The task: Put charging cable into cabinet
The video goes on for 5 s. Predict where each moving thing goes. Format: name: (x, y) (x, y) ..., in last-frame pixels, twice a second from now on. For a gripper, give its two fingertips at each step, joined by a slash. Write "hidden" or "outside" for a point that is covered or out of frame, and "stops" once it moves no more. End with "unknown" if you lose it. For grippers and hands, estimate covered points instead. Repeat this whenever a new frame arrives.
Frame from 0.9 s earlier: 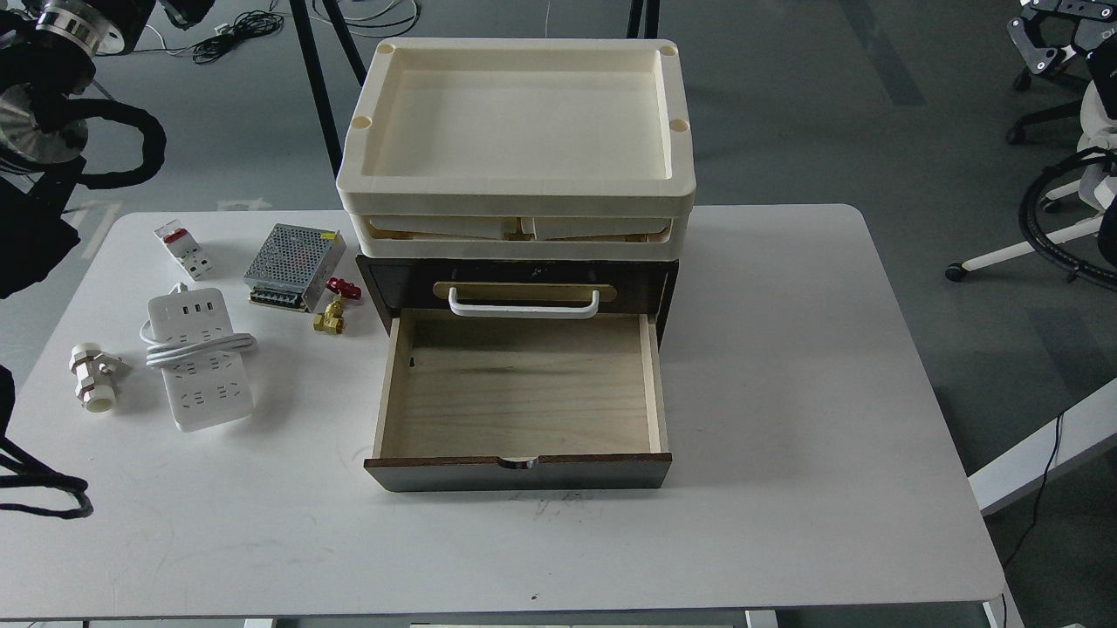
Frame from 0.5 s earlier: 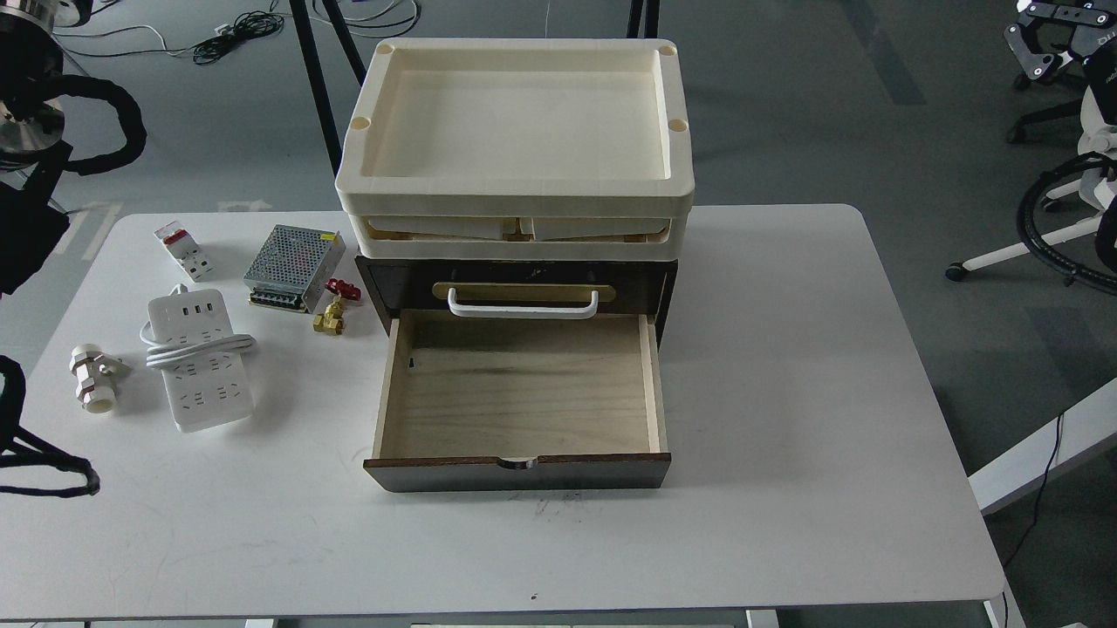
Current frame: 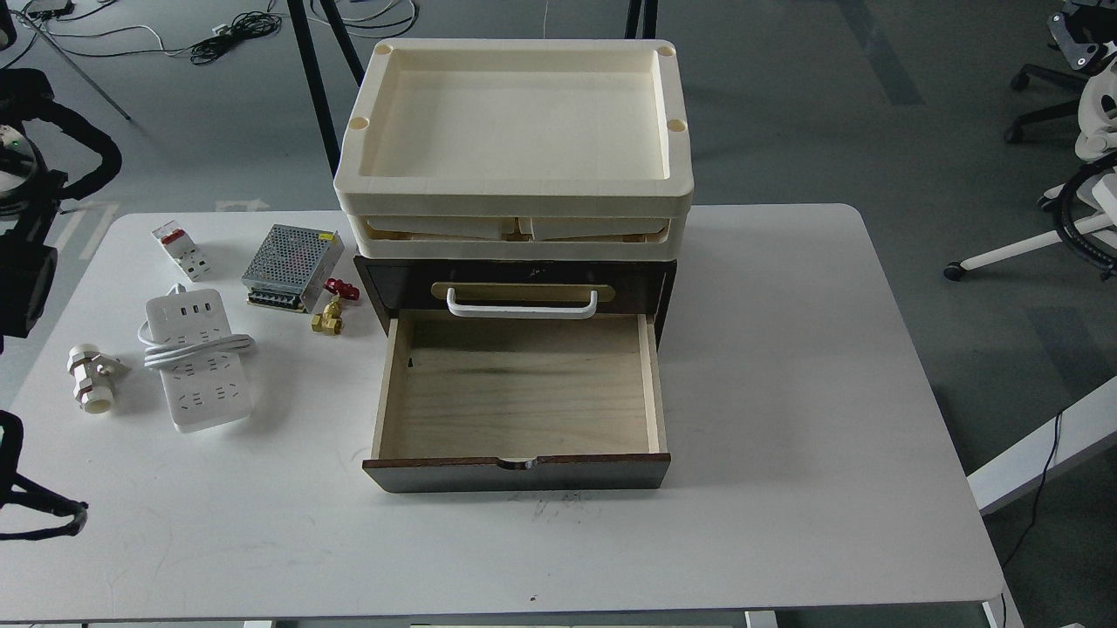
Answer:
white power strip with coiled cable: (199, 358) (199, 358) (199, 358) (199, 358) (199, 358) (199, 358) (199, 358) (199, 358) (201, 355) (196, 335) (100, 288)
robot's left gripper: outside outside (204, 300)/(144, 271) (222, 376)/(169, 335) (237, 368)/(187, 327) (220, 369)/(185, 336) (217, 366)/(187, 336) (212, 359)/(195, 341) (204, 354)/(202, 352) (207, 334)/(207, 334) (88, 277)/(88, 277)
robot's right gripper: outside outside/(1079, 0) outside/(1100, 24) outside/(1103, 38) outside/(1106, 48) outside/(1108, 53) outside/(1111, 61) outside/(1115, 61) outside stops

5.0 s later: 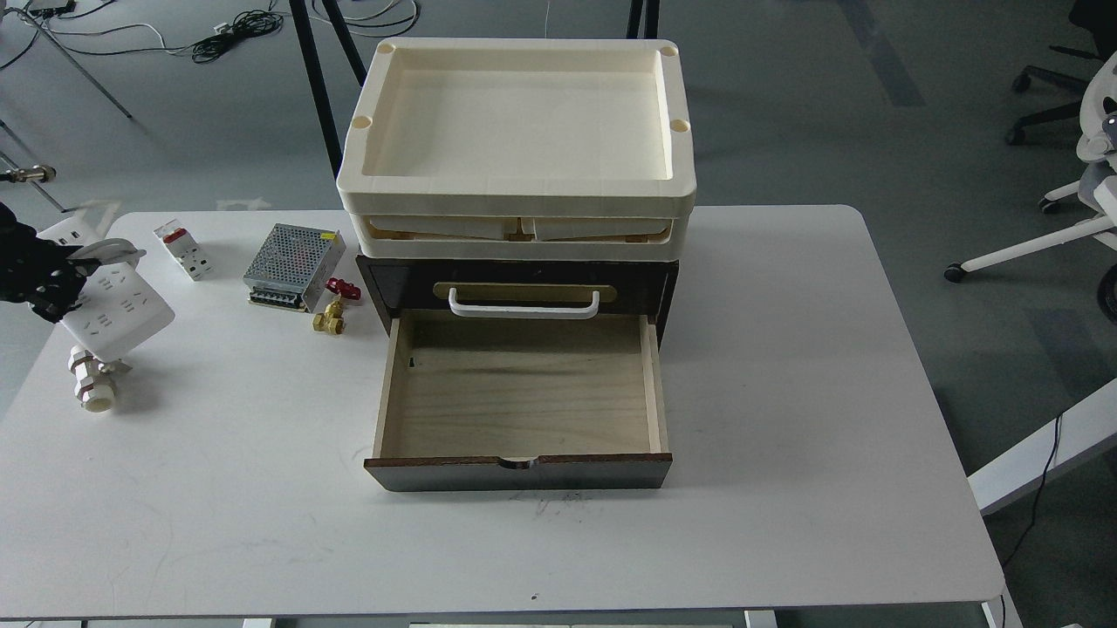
white power strip with coiled cable: (96, 286) (73, 319) (341, 363) (516, 389) (522, 379) (505, 381) (494, 389) (505, 400) (527, 412) stops
robot's left gripper: (85, 275)/(85, 275) (42, 296)/(42, 296) (301, 330)/(301, 330) (491, 358)/(491, 358) (493, 352)/(493, 352) (474, 366)/(474, 366) (463, 368)/(463, 368) (459, 372)/(455, 376) (463, 362)/(444, 381) (363, 317)/(348, 355) (21, 43)/(92, 111)
robot's right gripper: outside outside outside outside outside outside outside outside outside outside outside/(1048, 10)

